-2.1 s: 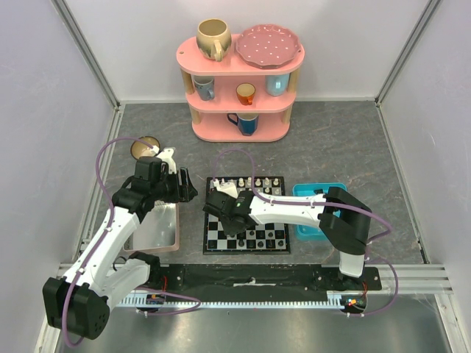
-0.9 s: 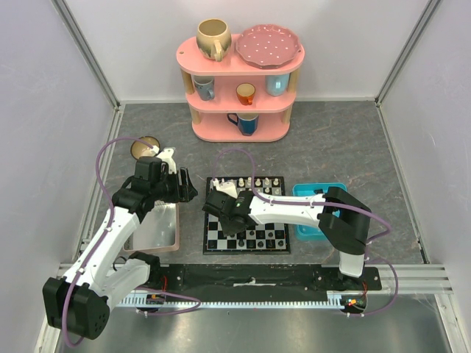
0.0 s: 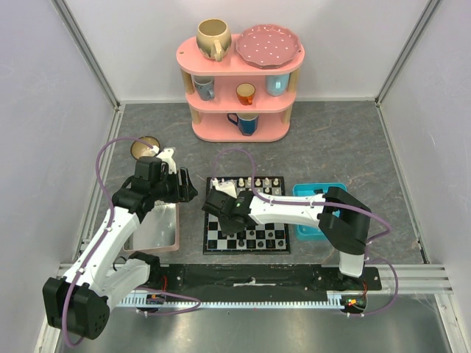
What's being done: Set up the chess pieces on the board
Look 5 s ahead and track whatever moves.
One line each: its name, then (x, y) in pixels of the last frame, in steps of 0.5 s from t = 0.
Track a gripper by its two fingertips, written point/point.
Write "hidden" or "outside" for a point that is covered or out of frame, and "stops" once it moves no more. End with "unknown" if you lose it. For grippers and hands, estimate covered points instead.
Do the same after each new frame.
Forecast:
robot's right gripper: (225, 232)/(231, 230) (240, 206)/(247, 206) (319, 187)/(326, 190) (335, 193)/(341, 196) (330, 193)/(336, 196) (331, 193)/(334, 194) (332, 194)/(333, 195) (320, 192)/(322, 193) (242, 206)/(244, 205) (219, 226)/(221, 226) (218, 231)/(220, 230)

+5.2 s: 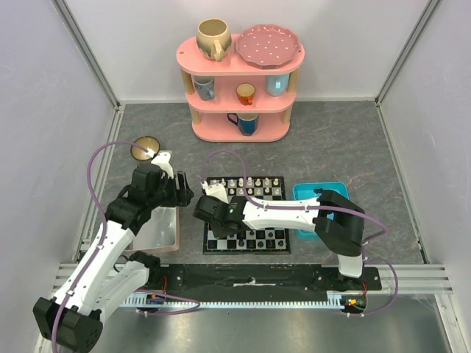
black chess piece: hidden hidden hidden hidden (325, 194) hidden hidden hidden hidden hidden (264, 202)
robot's left gripper: (174, 193)/(193, 194) (174, 193)/(193, 194) (174, 193)/(193, 194) (174, 193)/(193, 194) (174, 193)/(193, 194) (175, 193)/(193, 194) (175, 194)/(193, 194) (175, 194)/(193, 194) (175, 194)/(193, 194) (179, 190)/(196, 192) (200, 183)/(212, 189)
robot's right gripper: (219, 232)/(220, 231) (220, 233)/(221, 232) (220, 234)/(223, 233) (216, 233)/(222, 232) (248, 196)/(256, 196) (315, 196)/(323, 200) (321, 194)/(328, 199) (320, 194)/(326, 197) (322, 195)/(325, 197) (320, 184)/(322, 185) (277, 191)/(278, 191)

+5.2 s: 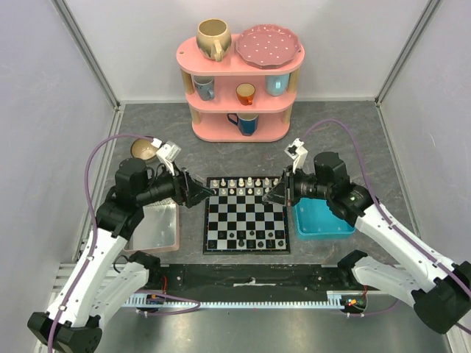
black chess piece: (264, 202) (244, 199) (231, 196) (239, 216) (246, 230) (251, 237) (249, 240) stops
robot's left gripper: (202, 184)/(214, 191) (204, 186)/(214, 197) (215, 180)/(223, 190) (223, 196)/(224, 201) (234, 221)/(233, 225) (239, 229)/(239, 231) (245, 229)/(244, 232) (246, 232)/(246, 235) (248, 231)/(247, 234) (248, 225)/(248, 233) (248, 224)/(248, 230)
robot's right gripper: (263, 198)/(264, 197) (243, 192)/(244, 192) (228, 189)/(229, 189) (238, 216)/(239, 214) (244, 229)/(244, 227) (251, 238)/(251, 236) (248, 239)/(248, 237) stops

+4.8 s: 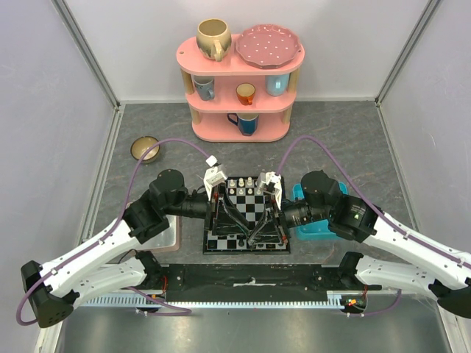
black chess piece: (249, 242) (249, 241) (249, 240) (249, 240) (249, 240) (249, 239) (249, 238) (249, 236) (251, 232) stops
robot's left gripper: (248, 223)/(248, 230) (248, 227)/(248, 233) (249, 231)/(249, 234) (249, 233)/(249, 233) (249, 232)/(249, 232) (249, 232)/(249, 232) (249, 232)/(249, 232) (249, 232)/(249, 232) (250, 229)/(250, 229) (249, 223)/(249, 223) (250, 221)/(250, 221)
robot's right gripper: (249, 242)/(249, 241) (249, 241)/(249, 239) (248, 240)/(249, 239) (249, 241)/(249, 239) (248, 240)/(249, 236) (248, 240)/(249, 233) (248, 241)/(250, 230) (248, 242)/(250, 229) stops

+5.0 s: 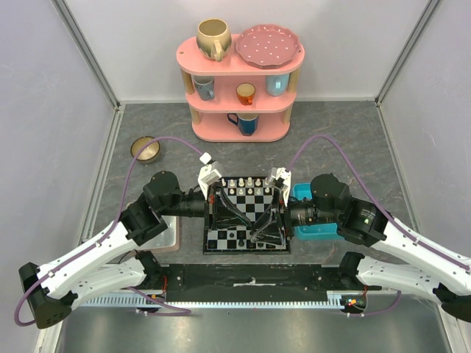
black chess piece: (252, 229) (251, 230) (251, 231) (251, 232) (252, 232) (252, 232) (251, 232) (249, 230) (244, 224) hidden hidden
robot's left gripper: (250, 221)/(250, 221) (250, 221)/(250, 221) (250, 221)/(250, 221) (250, 218)/(250, 225) (251, 219)/(251, 226) (252, 223)/(252, 227) (252, 226)/(252, 226) (246, 224)/(246, 224) (243, 221)/(243, 221) (239, 238)/(239, 238) (227, 238)/(227, 238)
robot's right gripper: (251, 240)/(254, 228) (250, 236)/(251, 231) (250, 237)/(251, 232) (250, 237)/(251, 232) (250, 237)/(251, 232) (250, 237)/(251, 233) (250, 237)/(252, 230) (261, 209)/(271, 196) (288, 191)/(305, 184) (289, 199)/(306, 191) (290, 201)/(308, 194)

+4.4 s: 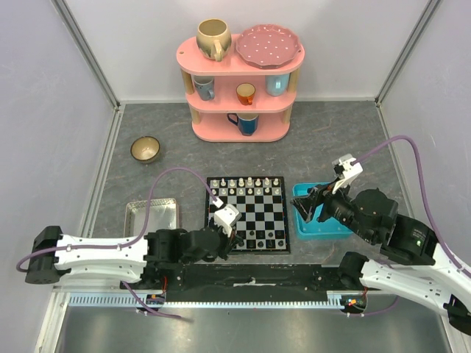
robot's left gripper: (240, 237)/(240, 237) (228, 238)/(228, 238) (230, 240)/(230, 240) (231, 241)/(231, 241) stops

